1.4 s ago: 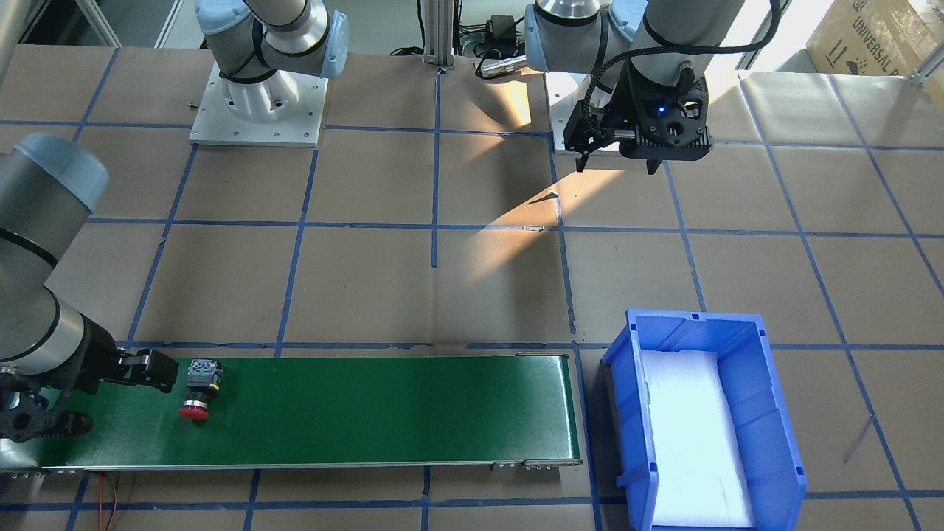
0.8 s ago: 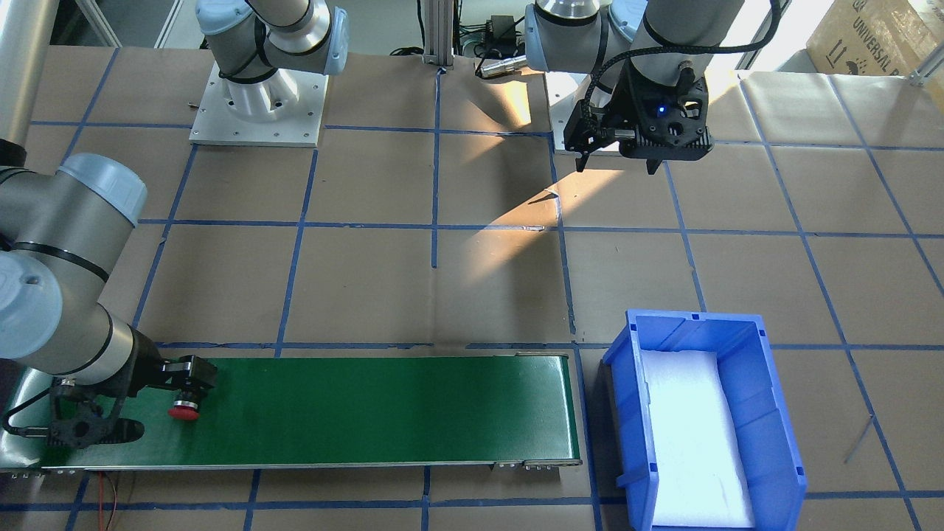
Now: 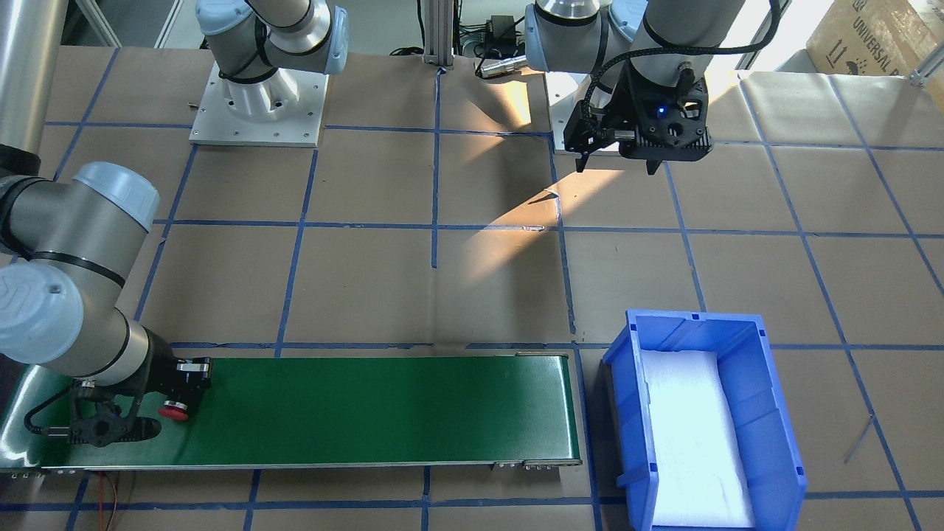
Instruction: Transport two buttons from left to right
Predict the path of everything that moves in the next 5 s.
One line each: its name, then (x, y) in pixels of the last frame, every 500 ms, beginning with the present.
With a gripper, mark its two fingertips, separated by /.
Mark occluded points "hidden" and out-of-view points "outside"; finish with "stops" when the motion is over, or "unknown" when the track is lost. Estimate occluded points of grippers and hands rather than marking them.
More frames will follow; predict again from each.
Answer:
red push button with black body: (183, 391) (96, 394) hidden hidden hidden hidden hidden hidden hidden hidden hidden
robot's right gripper: (206, 386)/(169, 388) (130, 392)/(101, 394) outside outside outside outside outside outside (39, 228)/outside (184, 224)/(100, 226) (216, 227)/(138, 220)

